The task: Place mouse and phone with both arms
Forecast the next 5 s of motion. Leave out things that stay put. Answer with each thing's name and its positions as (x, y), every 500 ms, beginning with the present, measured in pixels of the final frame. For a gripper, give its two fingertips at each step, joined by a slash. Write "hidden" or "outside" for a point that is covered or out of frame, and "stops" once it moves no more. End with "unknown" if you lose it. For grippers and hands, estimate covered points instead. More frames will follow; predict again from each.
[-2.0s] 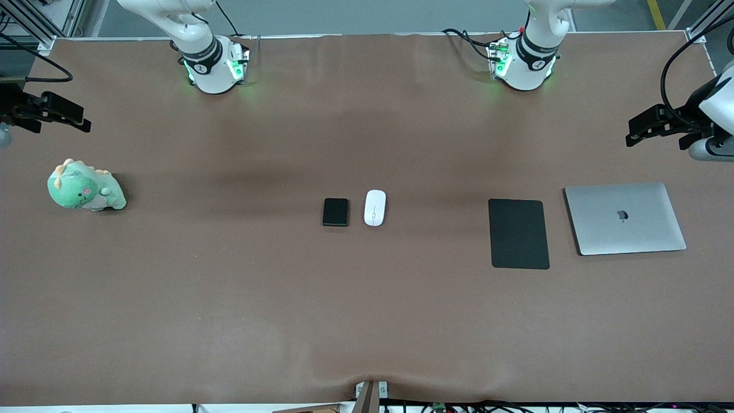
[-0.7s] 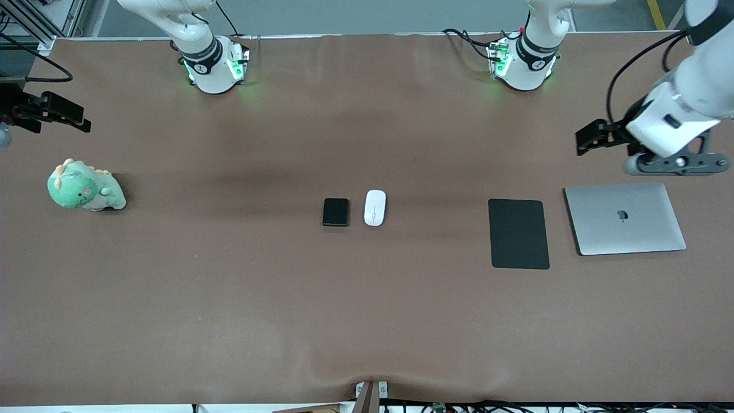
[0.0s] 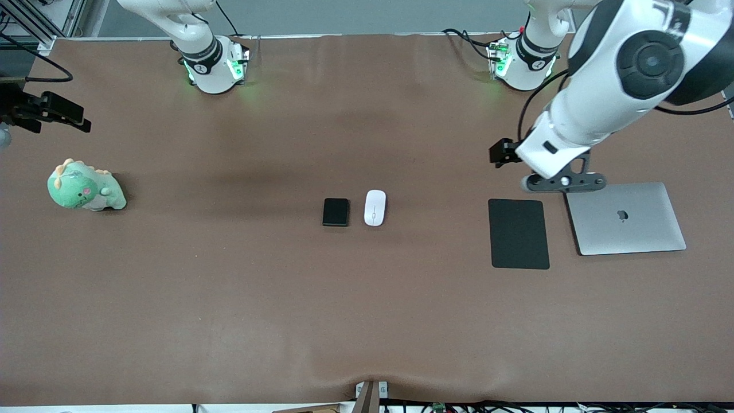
white computer mouse: (375, 208) (375, 208) (375, 208) (375, 208) (375, 208) (375, 208) (375, 208) (375, 209) (374, 210) (390, 216) (410, 223)
robot's left gripper: (497, 164)/(540, 163) (433, 169)/(472, 168) (393, 174)/(430, 174) (370, 188)/(403, 188) (361, 194)/(392, 195) (359, 198)/(389, 200) (361, 206)/(391, 208) (360, 207)/(388, 208) (364, 209)/(382, 210) (367, 215)/(386, 215) (392, 223)/(413, 220)
robot's right gripper: (43, 129)/(89, 128) (43, 129)/(89, 128) (43, 129)/(88, 128) (42, 129)/(87, 128) (58, 145)/(101, 145) (70, 155)/(112, 154) (99, 171)/(138, 168) (122, 184)/(158, 181) (158, 190)/(191, 189) (183, 195)/(216, 196) (216, 198)/(250, 199)

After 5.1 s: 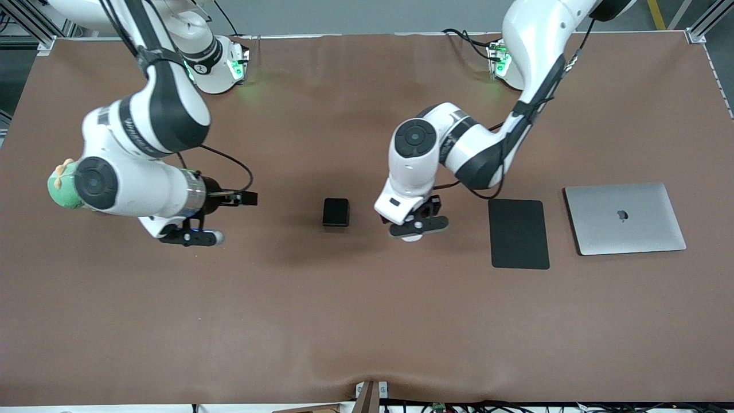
white computer mouse: (413, 224) hidden hidden hidden (518, 232) (519, 231) (519, 231) (518, 234) stops
small black phone: (335, 212) (335, 212) (335, 212) (335, 212) (335, 212) (335, 213) (335, 214) (334, 217) (314, 226) (277, 236) (243, 231)
robot's left gripper: (398, 224)/(420, 220) (462, 238)/(484, 232) (508, 234)/(532, 232) (533, 228)/(556, 230) (511, 231)/(531, 233) (507, 232)/(526, 234) (508, 233)/(528, 234) (507, 235)/(526, 236) (504, 235)/(533, 237) (513, 240)/(545, 242) (528, 240)/(563, 239)
robot's right gripper: (222, 199)/(257, 200) (266, 202)/(300, 203) (296, 206)/(328, 206) (317, 210)/(346, 209) (314, 215)/(343, 214) (318, 215)/(347, 214) (321, 214)/(349, 214) (323, 216)/(347, 217) (303, 224)/(327, 228) (263, 237)/(287, 242) (231, 233)/(255, 236)

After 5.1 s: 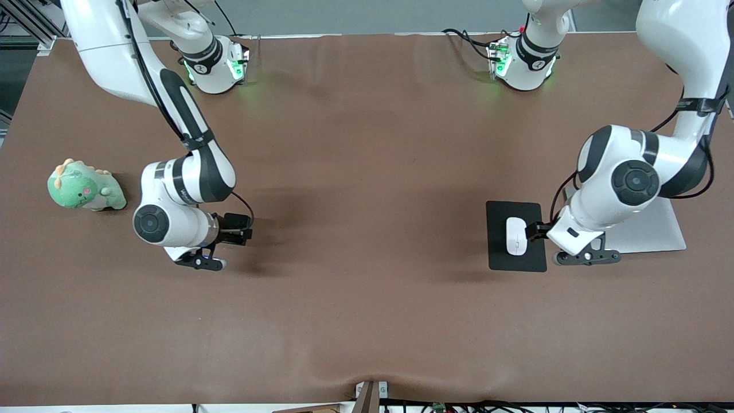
small black phone: (234, 229) (205, 223) (184, 216) (177, 210) stops
robot's left gripper: (534, 239)/(569, 237) (547, 231)/(585, 227) (580, 200)/(623, 197) (612, 167)/(658, 166) (632, 146)/(680, 146) (629, 148)/(677, 145) (636, 148)/(683, 144) (628, 147)/(673, 144) (629, 147)/(674, 145) (631, 145)/(680, 146) (639, 143)/(689, 144)
robot's right gripper: (223, 230)/(247, 233) (191, 225)/(214, 225) (172, 218)/(194, 218) (167, 213)/(189, 212) (162, 212)/(184, 211) (157, 214)/(184, 210) (139, 228)/(168, 223) (115, 249)/(147, 243) (89, 264)/(124, 255) (63, 251)/(102, 240) (40, 209)/(83, 200)

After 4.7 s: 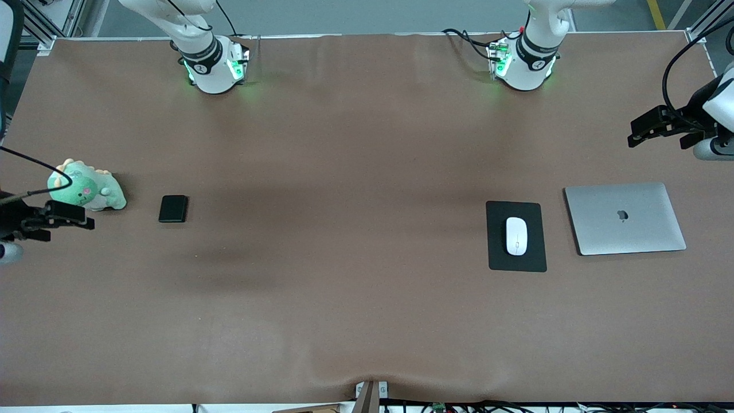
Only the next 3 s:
robot's right gripper: (52, 235)/(92, 224) (29, 187)/(74, 181) (37, 146)/(84, 141) (54, 130)/(99, 124) (33, 132)/(80, 128) stops

